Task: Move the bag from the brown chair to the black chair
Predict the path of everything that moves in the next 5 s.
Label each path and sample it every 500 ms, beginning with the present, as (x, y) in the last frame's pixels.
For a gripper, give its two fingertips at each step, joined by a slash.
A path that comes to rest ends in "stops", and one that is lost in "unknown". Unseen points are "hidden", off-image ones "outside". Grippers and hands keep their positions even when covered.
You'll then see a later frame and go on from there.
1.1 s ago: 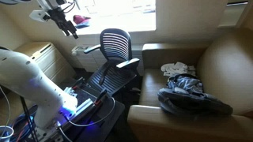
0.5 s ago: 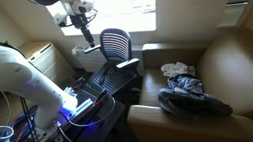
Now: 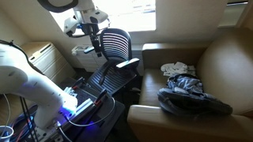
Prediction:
black backpack: (193, 104) (193, 104) (193, 104) (193, 104) (193, 104) (193, 104) (193, 104) (193, 104) (193, 104) (193, 98) (191, 75)
black robot gripper: (99, 56)/(100, 53) (123, 53)/(122, 50) (148, 78)/(142, 76) (175, 83)/(166, 84) (177, 87)/(169, 88) (178, 92)/(169, 93) (179, 97)/(171, 98) (190, 109)/(179, 111) (192, 113)/(184, 114) (189, 96)/(186, 97) (198, 39)/(195, 40)

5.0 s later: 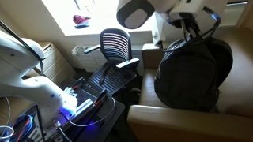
black backpack: (191, 75) (192, 34) (172, 13) (160, 10) (155, 13) (127, 16) (107, 23) (107, 39) (111, 49) (113, 49) (114, 51)
black robot gripper: (198, 39)/(195, 40) outside outside outside outside outside outside (104, 17)/(102, 17) (112, 31)/(110, 31) (118, 35)/(115, 34) (118, 26)/(112, 25)

